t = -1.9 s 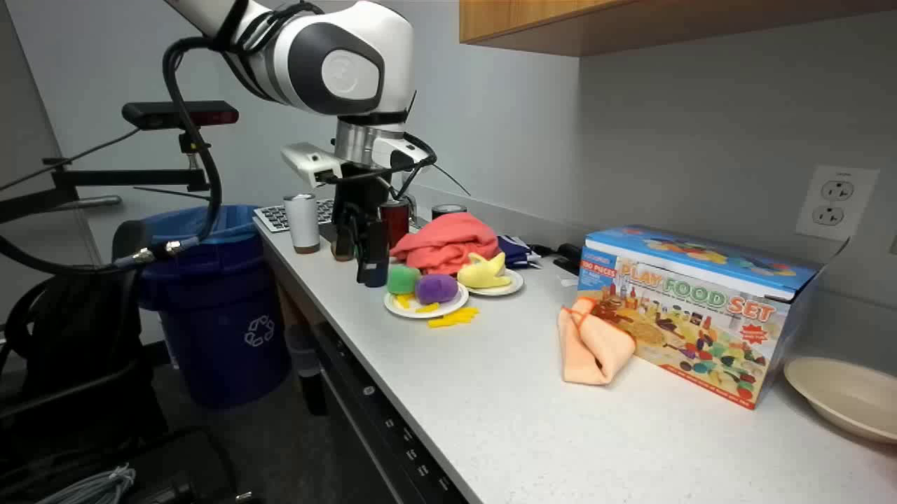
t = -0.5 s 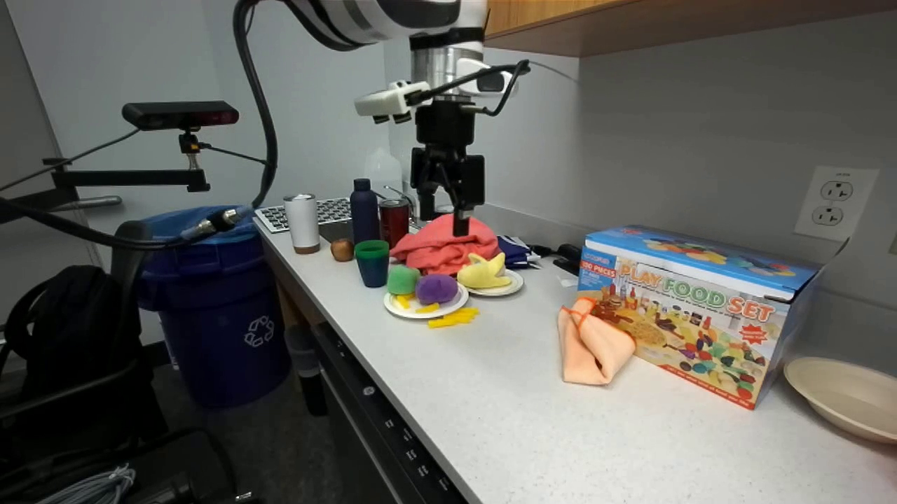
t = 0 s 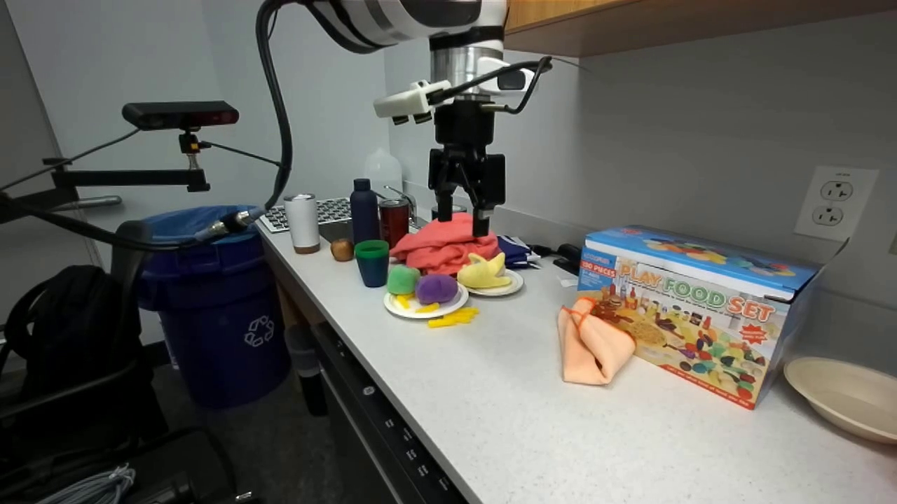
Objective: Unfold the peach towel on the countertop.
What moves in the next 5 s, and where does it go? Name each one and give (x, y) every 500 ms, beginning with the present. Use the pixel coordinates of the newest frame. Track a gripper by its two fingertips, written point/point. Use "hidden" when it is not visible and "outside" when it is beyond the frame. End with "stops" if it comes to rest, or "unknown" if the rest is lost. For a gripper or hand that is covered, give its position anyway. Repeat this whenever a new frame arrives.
gripper: (482, 235)/(448, 222) (498, 251)/(464, 236) (562, 265)/(518, 248) (580, 266)/(534, 250) (586, 282)/(538, 264) (598, 316)/(549, 295) (605, 320)/(557, 300) (623, 331)/(575, 310) (615, 366)/(570, 338) (610, 373)/(564, 341) (629, 388)/(574, 356)

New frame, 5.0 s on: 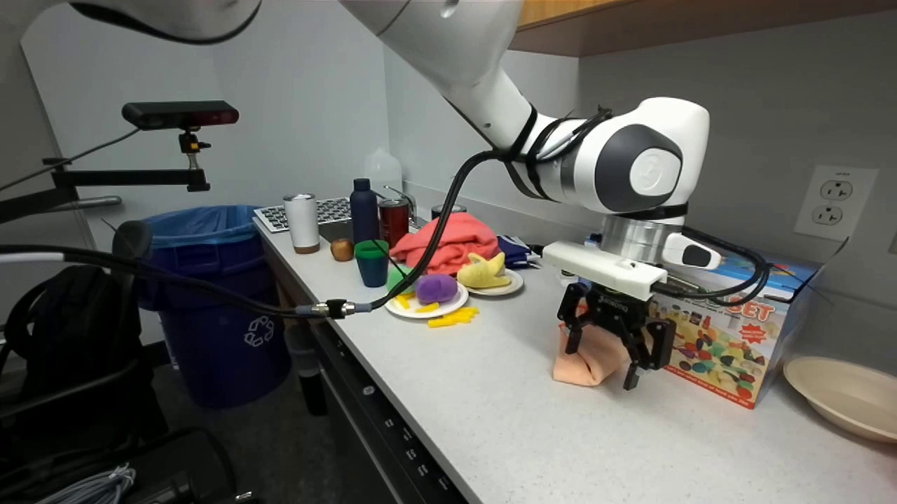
peach towel: (589, 347) (589, 347) (589, 348) (587, 352) (571, 357) (554, 363) (538, 370) (522, 378) stops
gripper: (629, 388)/(574, 356) (610, 339)/(557, 318) (595, 341)/(547, 323) (612, 370)/(563, 347) (597, 381)/(551, 356) (566, 396)/(520, 367) (528, 398)/(482, 366) (547, 354)/(495, 333) (546, 354)/(497, 336) (549, 370)/(502, 353) (583, 377)/(534, 363)

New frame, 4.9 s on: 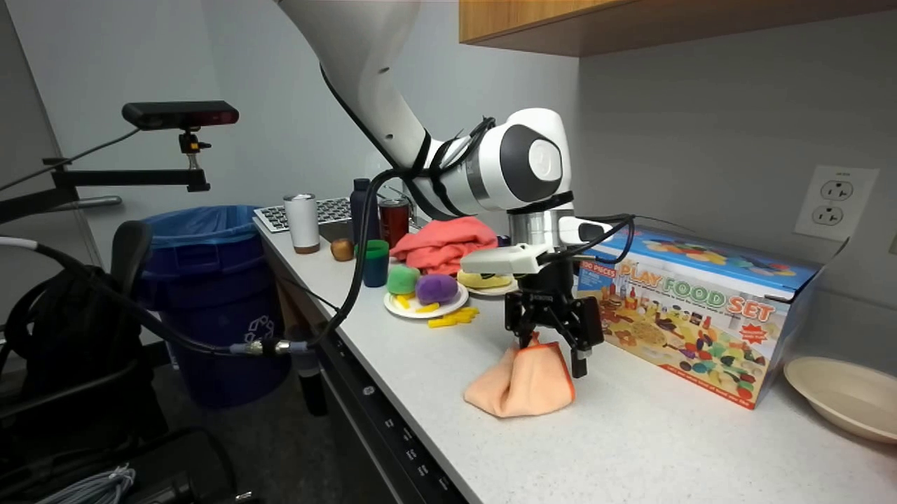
peach towel: (523, 379) (530, 384) (535, 399) (535, 399) (535, 399) (535, 399) (535, 399) (535, 400) (539, 406) (536, 404) (533, 400)
gripper: (578, 375)/(530, 361) (614, 397)/(559, 381) (663, 416)/(597, 405) (595, 334)/(537, 329) (549, 330)/(495, 317) (559, 332)/(504, 322) (570, 344)/(516, 337) (547, 358)/(514, 353) (535, 363)/(533, 362) (526, 346)/(525, 346) (522, 334)/(521, 334)

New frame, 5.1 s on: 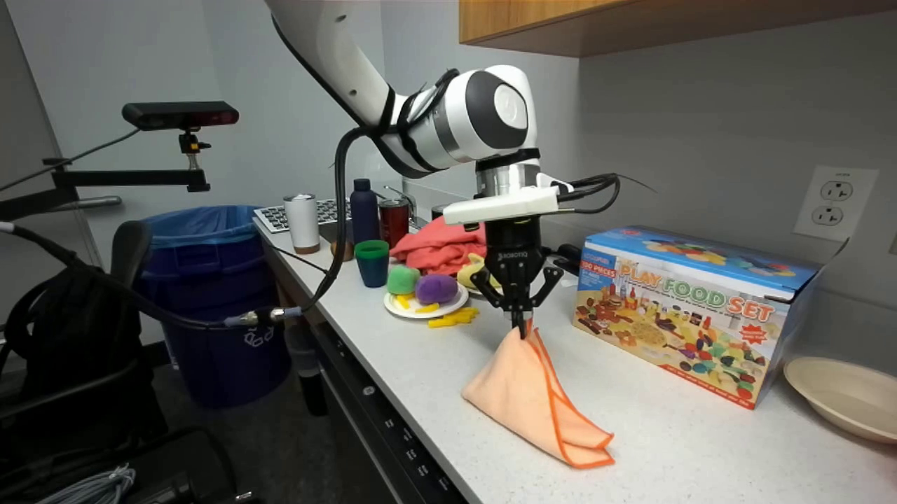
peach towel: (533, 400) (531, 408) (503, 434) (502, 436) (500, 438) (500, 438) (503, 437) (512, 433) (522, 426) (537, 421) (550, 416)
gripper: (523, 337)/(522, 337) (494, 376)/(493, 376) (463, 412)/(445, 405) (500, 397)/(445, 378) (547, 375)/(489, 350) (531, 411)/(486, 371) (525, 427)/(490, 379) (549, 412)/(510, 369) (564, 399)/(520, 362) (584, 395)/(535, 363) (585, 387)/(534, 362)

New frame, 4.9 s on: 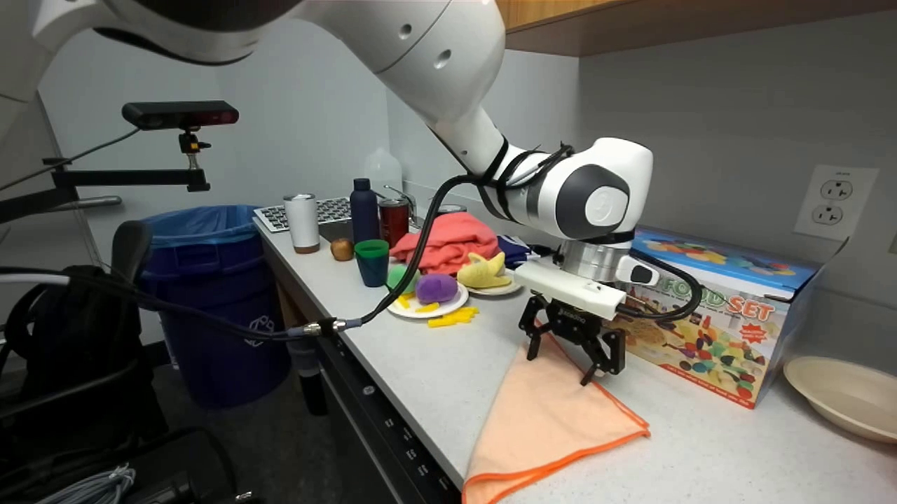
peach towel: (548, 417) (557, 413) (565, 409) stops
gripper: (585, 389)/(534, 363) (582, 379)/(529, 359) (583, 371)/(528, 357) (575, 356)/(520, 344) (583, 342)/(524, 331) (582, 344)/(523, 333) (597, 339)/(537, 329) (653, 361)/(584, 341) (680, 409)/(608, 374) (674, 422)/(621, 395) (675, 422)/(633, 401)

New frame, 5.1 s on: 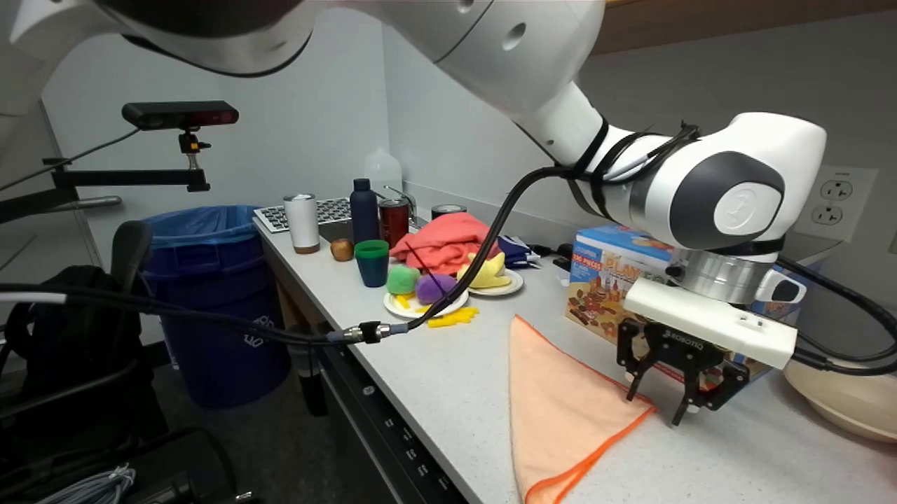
gripper: (676, 423)/(634, 401) (672, 423)/(638, 405) (657, 416)/(656, 416) (658, 411)/(657, 410) (634, 366)/(628, 364) (684, 401)/(635, 378) (707, 435)/(634, 397) (685, 441)/(631, 411) (679, 433)/(644, 414) (665, 426)/(656, 422) (683, 434)/(633, 407)

